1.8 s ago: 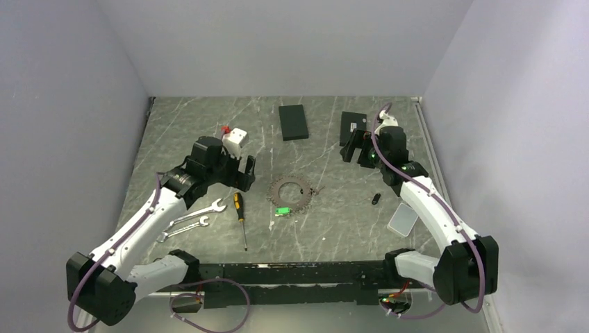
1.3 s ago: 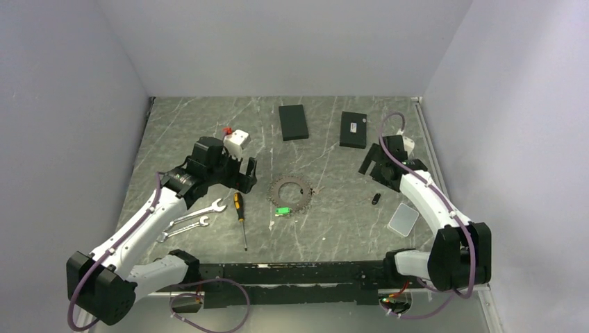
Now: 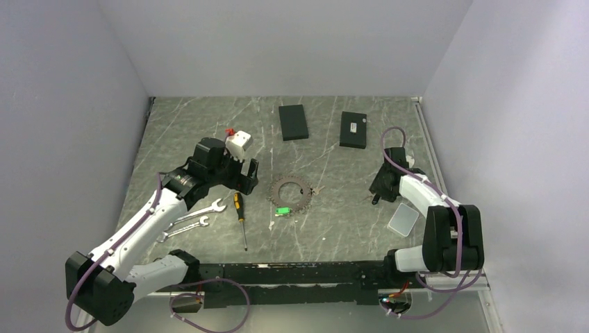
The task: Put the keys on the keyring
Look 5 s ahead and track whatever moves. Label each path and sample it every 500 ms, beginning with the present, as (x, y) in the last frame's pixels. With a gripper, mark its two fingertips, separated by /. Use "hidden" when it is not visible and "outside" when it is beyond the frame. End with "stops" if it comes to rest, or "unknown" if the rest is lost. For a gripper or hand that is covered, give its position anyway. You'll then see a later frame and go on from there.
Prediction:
black-headed key: (375, 199) (375, 199) (348, 179) (319, 179) (296, 188) (286, 190) (282, 190) (281, 191) (280, 193) (282, 196) hidden
robot's left gripper: (234, 170)/(257, 182) (234, 170)/(257, 182) (247, 174)/(265, 188) (267, 185)/(270, 201) (274, 192)/(275, 202) (270, 193)/(271, 198) (273, 190)/(274, 194) (273, 187)/(274, 190) (274, 187)/(274, 187) (272, 190)/(272, 190) (272, 196)/(272, 196)
robot's right gripper: (374, 192)/(383, 197) (377, 196)/(380, 197) (355, 175)/(355, 175) (310, 173)/(310, 173) (293, 183)/(293, 183) (280, 185)/(281, 185) (278, 185)/(279, 185) (275, 187)/(276, 187) (274, 188)/(275, 188) (277, 192)/(277, 192) (280, 199)/(288, 188)

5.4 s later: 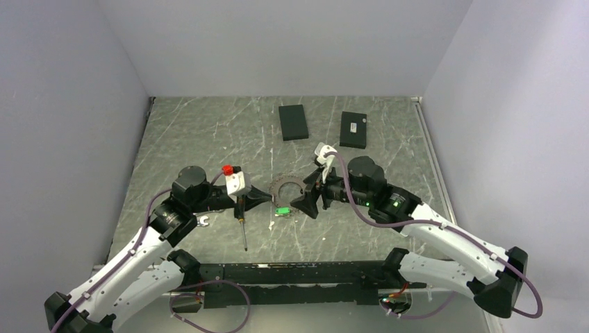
black-headed key: hidden hidden hidden hidden hidden hidden hidden hidden hidden (305, 195) (321, 189)
robot's left gripper: (271, 198)/(271, 198) (274, 204)/(274, 204) (275, 208)/(275, 208) (275, 207)/(275, 207) (275, 207)/(275, 207) (275, 207)/(275, 207) (275, 206)/(275, 206) (275, 206)/(276, 207) (274, 193)/(276, 217) (266, 177)/(278, 190) (267, 178)/(278, 180)
robot's right gripper: (291, 202)/(303, 181) (288, 208)/(294, 184) (287, 206)/(289, 193) (284, 207)/(284, 197) (280, 208)/(281, 201) (279, 208)/(279, 205) (278, 206)/(279, 203) (278, 205)/(278, 205) (285, 202)/(286, 201) (304, 191)/(304, 191) (321, 184)/(321, 183)

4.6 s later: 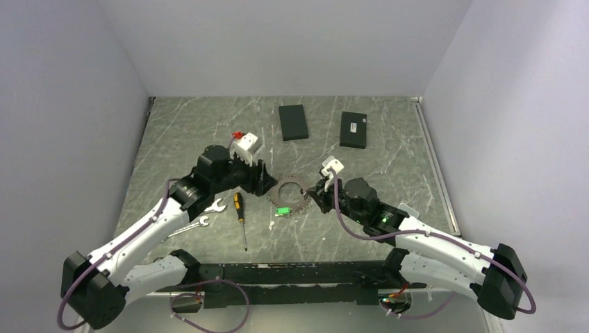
black-headed key: (309, 194) (325, 187) (327, 186) (334, 184) stops
robot's left gripper: (264, 173)/(277, 181) (270, 176)/(280, 178) (290, 179)/(298, 182) (293, 200)/(300, 210) (299, 207)/(301, 212) (302, 208)/(303, 211) (308, 211)/(308, 212) (310, 203)/(312, 210) (297, 211)/(297, 217) (303, 210)/(302, 215) (304, 210)/(303, 215)
robot's right gripper: (308, 190)/(308, 189) (325, 182)/(326, 182) (330, 180)/(330, 180) (338, 178)/(338, 178) stops

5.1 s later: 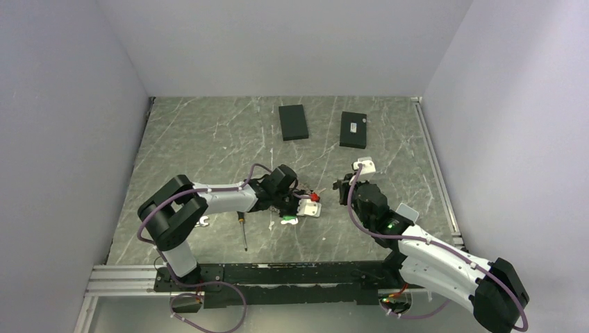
key with green tag: (290, 219) (292, 219) (294, 220) (298, 220) (302, 218) stops
robot's left gripper: (304, 209)/(303, 215) (305, 212)/(305, 213) (308, 207)/(307, 214) (312, 209)/(311, 212) (315, 203)/(316, 210) (315, 201)/(317, 211) (315, 206)/(315, 215) (315, 206)/(316, 213) (317, 208)/(317, 208) (316, 204)/(316, 204) (314, 191)/(315, 196)

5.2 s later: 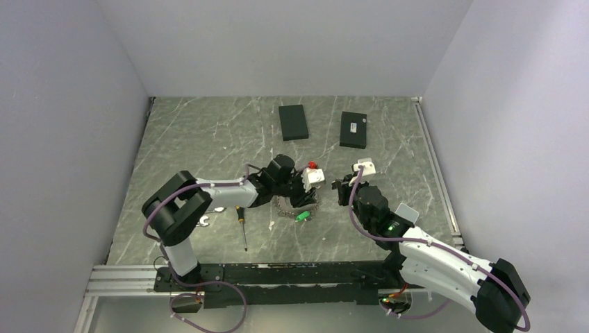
black-headed key: (335, 185) (335, 185) (335, 185) (336, 185) (336, 185) (333, 186) (319, 191) (313, 195) (316, 198) (319, 203) (312, 205)
robot's left gripper: (315, 196)/(316, 202) (318, 198)/(320, 205) (317, 199)/(320, 206) (319, 201)/(319, 201) (320, 200)/(320, 200) (313, 195)/(313, 195) (310, 193)/(310, 193) (308, 193)/(308, 193) (308, 193)/(308, 193) (306, 192)/(306, 192) (310, 197)/(310, 197)
robot's right gripper: (337, 180)/(337, 180) (337, 180)/(337, 180) (338, 179)/(338, 179) (338, 179)/(338, 179) (338, 179)/(338, 179) (336, 180)/(336, 180) (318, 184)/(319, 184) (316, 191)/(316, 191) (316, 193)/(316, 193) (319, 198)/(320, 198) (312, 200)/(313, 199)

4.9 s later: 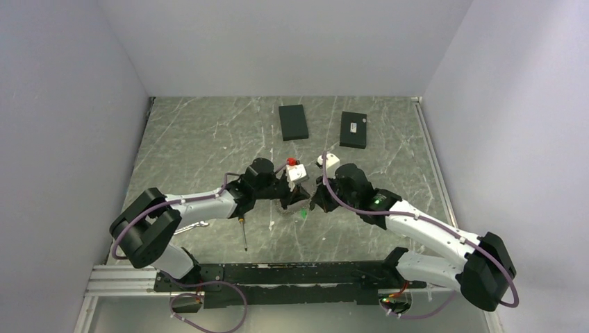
large metal keyring: (293, 197) (294, 200) (294, 202) (294, 203) (296, 204) (301, 207) (309, 209) (298, 215) (290, 217) (286, 219) (287, 221)
key with green tag: (303, 213) (303, 214) (303, 214) (303, 214) (305, 213) (309, 212) (313, 213) (300, 219) (292, 221) stops
black-headed key: (312, 205) (311, 204) (312, 204) (311, 203) (312, 201) (314, 200) (315, 202) (306, 204) (299, 207) (296, 210) (295, 212)
robot's left gripper: (309, 197)/(309, 197) (309, 198)/(309, 198) (310, 198)/(310, 198) (310, 199)/(310, 199) (310, 197)/(310, 197) (310, 195)/(310, 195) (309, 194)/(309, 194) (301, 199)/(301, 199) (294, 199)/(294, 199) stops
robot's right gripper: (313, 199)/(313, 199) (313, 200)/(313, 200) (315, 199)/(315, 199) (314, 199)/(314, 199) (316, 197)/(316, 197) (316, 195)/(317, 194) (314, 194)/(320, 189) (305, 198)/(311, 188) (296, 199)/(299, 188) (294, 205)/(297, 194) (292, 206)/(294, 197)

